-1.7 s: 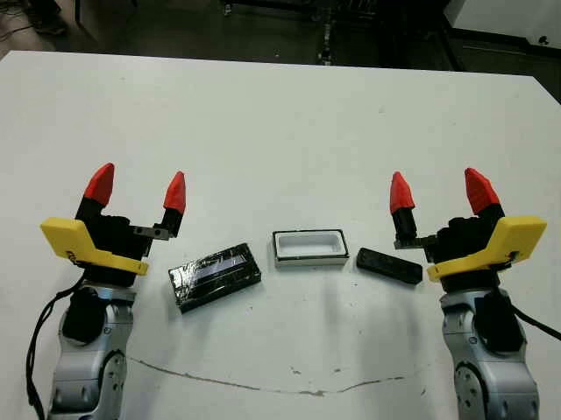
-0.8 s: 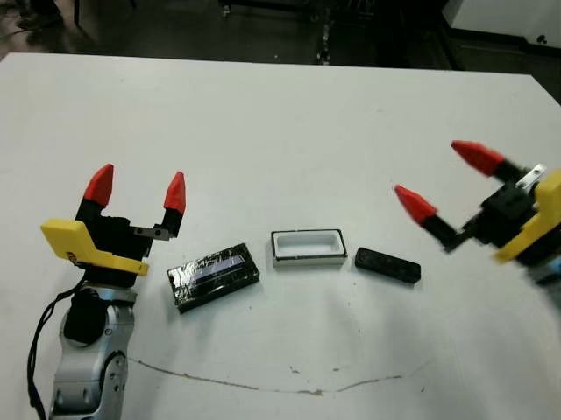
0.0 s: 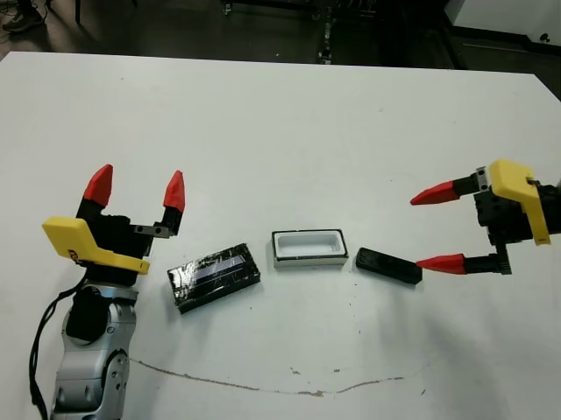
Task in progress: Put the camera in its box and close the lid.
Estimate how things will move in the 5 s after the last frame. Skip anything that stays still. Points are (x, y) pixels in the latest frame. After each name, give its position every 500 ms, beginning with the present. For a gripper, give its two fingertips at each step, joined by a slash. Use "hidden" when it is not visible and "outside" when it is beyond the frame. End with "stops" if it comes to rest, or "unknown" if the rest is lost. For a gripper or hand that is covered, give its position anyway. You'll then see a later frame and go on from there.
small black camera: (389, 266) (389, 266) (389, 266) (389, 266) (389, 266) (389, 266) (388, 268) (389, 261) (397, 213) (358, 212) (345, 219)
right gripper: (415, 263)/(410, 203) (409, 274)/(404, 216) (403, 285)/(398, 230) (397, 295)/(392, 241) (394, 298)/(390, 245) (391, 296)/(390, 251) (389, 288)/(389, 257) (389, 271)/(389, 250) (398, 223)/(397, 203) (359, 220)/(357, 199) (347, 227)/(344, 207)

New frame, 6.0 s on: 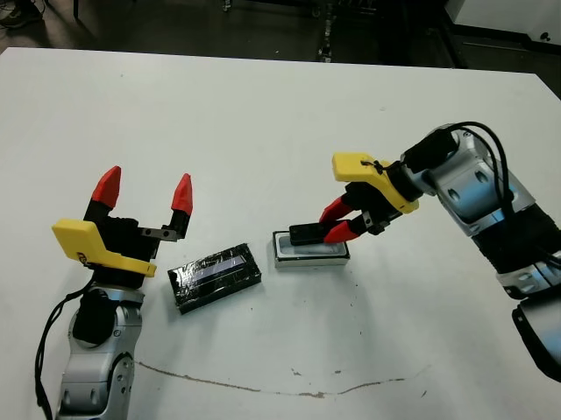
small black camera: (321, 233) (317, 234) (315, 237) (312, 240) (310, 242) stops
right gripper: (323, 241)/(319, 221) (320, 243)/(315, 223) (317, 245)/(312, 226) (315, 248)/(310, 229) (314, 251)/(309, 232) (311, 252)/(307, 233) (309, 254)/(305, 233) (316, 238)/(312, 201) (325, 218)/(322, 159) (328, 190)/(354, 150) (325, 214)/(339, 198)

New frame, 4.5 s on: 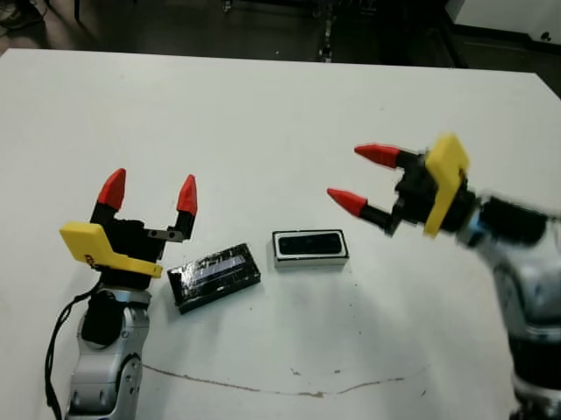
left gripper: (124, 169)/(192, 175) (124, 169)/(194, 175) (124, 169)/(194, 175) (124, 170)/(194, 176) (124, 169)/(193, 176) (125, 163)/(193, 178) (148, 144)/(204, 193) (187, 182)/(214, 230) (200, 200)/(225, 256) (207, 215)/(230, 275) (206, 225)/(225, 283)
right gripper: (328, 190)/(354, 150) (325, 214)/(339, 198) (326, 221)/(328, 217) (325, 233)/(328, 230) (338, 229)/(342, 226) (385, 188)/(390, 185) (423, 181)/(430, 178) (422, 185)/(429, 182) (420, 185)/(426, 182) stops

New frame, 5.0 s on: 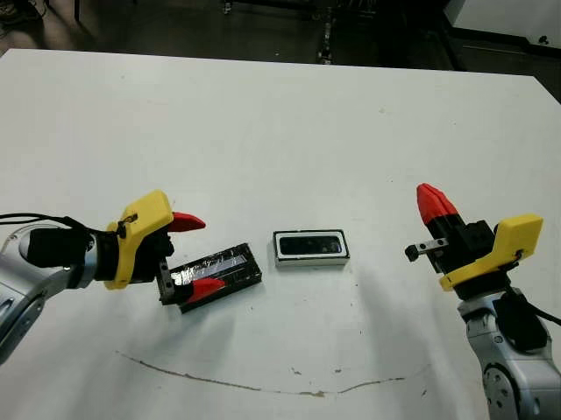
glossy black box lid: (215, 277) (215, 277) (215, 277) (215, 277) (216, 278) (221, 281) (214, 244) (224, 207) (242, 219) (260, 231) (275, 240)
left gripper: (206, 225)/(225, 283) (203, 234)/(223, 292) (205, 241)/(221, 299) (205, 246)/(218, 303) (204, 250)/(215, 302) (210, 262)/(216, 304) (202, 230)/(212, 267) (209, 192)/(223, 228) (229, 204)/(240, 239) (248, 216)/(257, 250) (263, 225)/(271, 260)

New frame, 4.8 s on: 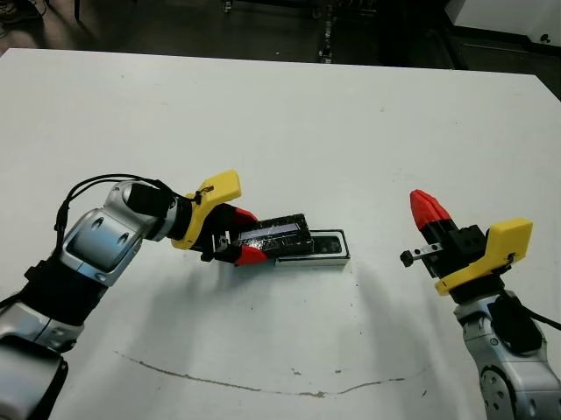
glossy black box lid: (271, 239) (280, 241) (288, 243) (300, 244) (313, 244) (319, 246) (317, 247) (312, 247) stops
left gripper: (259, 223)/(267, 257) (267, 228)/(277, 263) (274, 228)/(283, 264) (286, 226)/(294, 264) (301, 226)/(308, 264) (309, 227)/(317, 267) (315, 225)/(322, 270) (320, 221)/(325, 280) (296, 222)/(296, 281) (234, 201)/(244, 249) (184, 158)/(217, 184)

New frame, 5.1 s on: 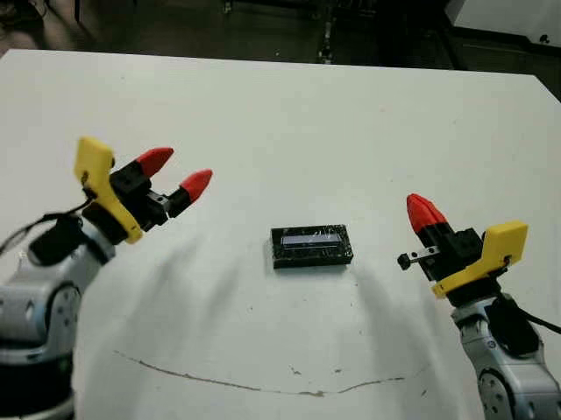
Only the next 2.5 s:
left gripper: (174, 150)/(211, 171) (221, 157)/(242, 165) (309, 186)/(312, 189) (328, 221)/(331, 225) (308, 196)/(311, 200) (215, 130)/(220, 134)

